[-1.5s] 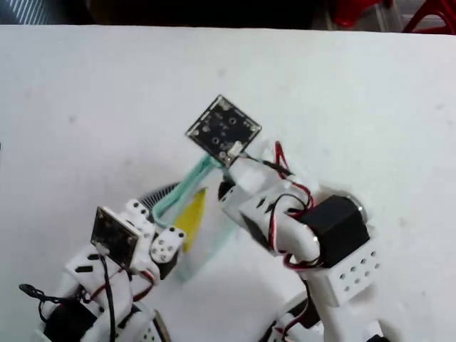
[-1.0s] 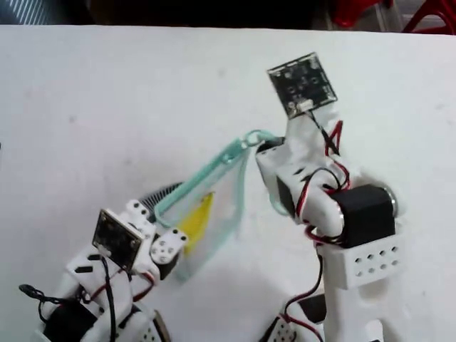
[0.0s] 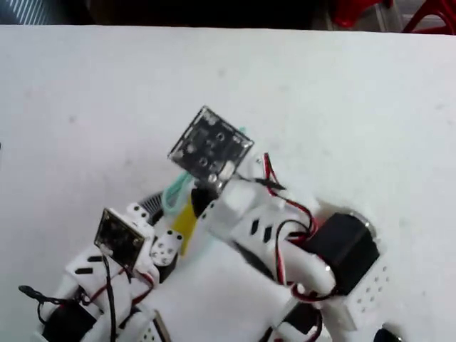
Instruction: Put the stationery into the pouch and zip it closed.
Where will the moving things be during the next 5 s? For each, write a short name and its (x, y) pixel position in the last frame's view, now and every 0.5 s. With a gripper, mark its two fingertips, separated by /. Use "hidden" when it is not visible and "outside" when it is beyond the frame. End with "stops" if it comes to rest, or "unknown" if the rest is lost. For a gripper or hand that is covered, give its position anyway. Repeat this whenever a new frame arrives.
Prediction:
clear zipper pouch with teal trim: (209, 195) (209, 195) (210, 195) (208, 191) (206, 188) (205, 189) (205, 191) (211, 193) (217, 198) (218, 202) (212, 212)
left gripper: (190, 187)/(197, 194) (190, 187)/(198, 194) (190, 187)/(199, 194) (190, 187)/(198, 193) (191, 187)/(198, 193) (192, 191)/(200, 198) (190, 191)/(201, 201) (166, 177)/(196, 190) (152, 173)/(194, 187) (169, 172)/(193, 183) (158, 161)/(169, 171)
right gripper: (195, 180)/(202, 175) (183, 192)/(189, 187) (172, 205)/(176, 199) (182, 210)/(190, 192) (190, 211)/(202, 179) (185, 199)/(203, 145) (187, 192)/(205, 140) (204, 178)/(214, 160) (213, 164)/(220, 157) (213, 174)/(220, 168) (206, 209)/(214, 196)

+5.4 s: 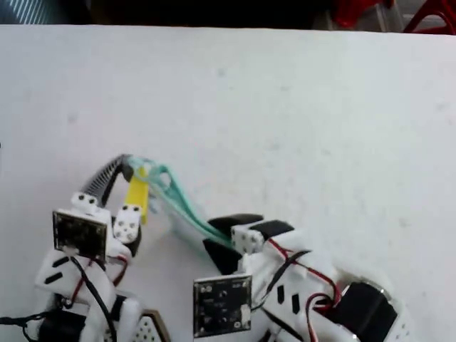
clear zipper pouch with teal trim: (200, 219) (194, 219) (199, 212) (205, 204) (218, 181) (225, 162) (214, 163) (208, 188) (218, 206) (227, 213) (230, 214)
brown marker pen: hidden hidden hidden (173, 198) (190, 178) (201, 157) (186, 156) (177, 172) (189, 192) (198, 201) (199, 203)
orange pen: hidden hidden hidden hidden hidden (220, 197) (200, 191) (191, 208) (205, 227) (212, 235) (213, 237)
green and white glue stick: hidden hidden hidden hidden hidden (213, 212) (191, 206) (180, 223) (195, 243) (202, 251) (202, 253)
small blue eraser: hidden hidden hidden hidden hidden hidden hidden (176, 200) (190, 219) (198, 227) (199, 228)
left gripper: (128, 155)/(142, 164) (108, 149)/(122, 157) (101, 159)/(129, 161) (93, 169)/(136, 165) (97, 177)/(141, 169) (102, 180)/(140, 171) (97, 178)/(131, 168) (94, 177)/(126, 167) (94, 177)/(126, 167) (94, 177)/(127, 167) (102, 186)/(122, 183)
right gripper: (203, 240)/(208, 222) (200, 248)/(204, 229) (207, 223)/(213, 208) (214, 197)/(222, 188) (225, 157)/(235, 151) (235, 126)/(247, 121) (241, 121)/(252, 117) (248, 152)/(259, 147) (262, 176)/(273, 170) (291, 186)/(305, 177) (243, 180)/(254, 173)

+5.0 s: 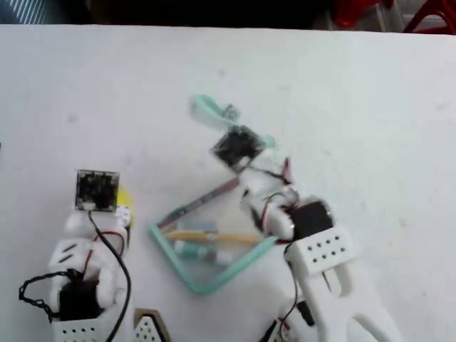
clear zipper pouch with teal trim: (230, 214) (230, 214) (228, 211) (224, 205) (223, 205) (223, 205) (224, 204) (228, 195) (232, 187) stops
brown marker pen: (199, 203) (199, 203) (198, 197) (209, 172) (213, 170) (217, 169) (216, 167) (215, 160) (214, 153) stops
orange pen: (213, 237) (213, 237) (207, 230) (204, 201) (200, 201) (197, 200) (198, 199) (202, 195) (207, 190) stops
green and white glue stick: (202, 253) (202, 253) (191, 244) (179, 211) (179, 204) (179, 199) (180, 198) (185, 196) (190, 194) stops
small blue eraser: (199, 228) (199, 228) hidden hidden hidden (197, 183) (198, 182) (200, 179) (202, 175) stops
left gripper: (102, 186)/(122, 183) (43, 207)/(57, 202) (38, 209)/(52, 204) (38, 209)/(52, 204) (56, 206)/(71, 203) (79, 203)/(94, 202) (112, 201)/(126, 202) (113, 201)/(127, 202) (114, 201)/(128, 202) (76, 188)/(93, 188) (38, 175)/(59, 174)
right gripper: (243, 180)/(254, 173) (177, 223)/(182, 213) (149, 214)/(154, 207) (154, 170)/(161, 162) (191, 161)/(199, 154) (229, 162)/(238, 155) (259, 189)/(269, 184) (262, 171)/(272, 165) (265, 152)/(275, 147) (302, 171)/(311, 167) (338, 190)/(347, 187)

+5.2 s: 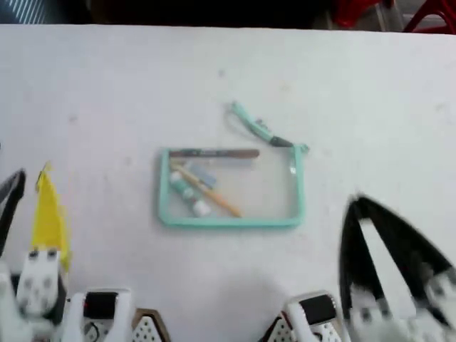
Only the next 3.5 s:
left gripper: (23, 170)/(45, 168) outside (21, 268)/(39, 265) (51, 222)/(68, 220) (97, 177)/(103, 177) (118, 194)/(130, 196) (129, 210)/(139, 212) (125, 214)/(135, 216)
right gripper: (353, 198)/(361, 195) outside (362, 295)/(370, 292) (318, 220)/(325, 219) (280, 196)/(287, 193) (272, 205)/(279, 201) (274, 219)/(282, 215) (272, 224)/(280, 220)

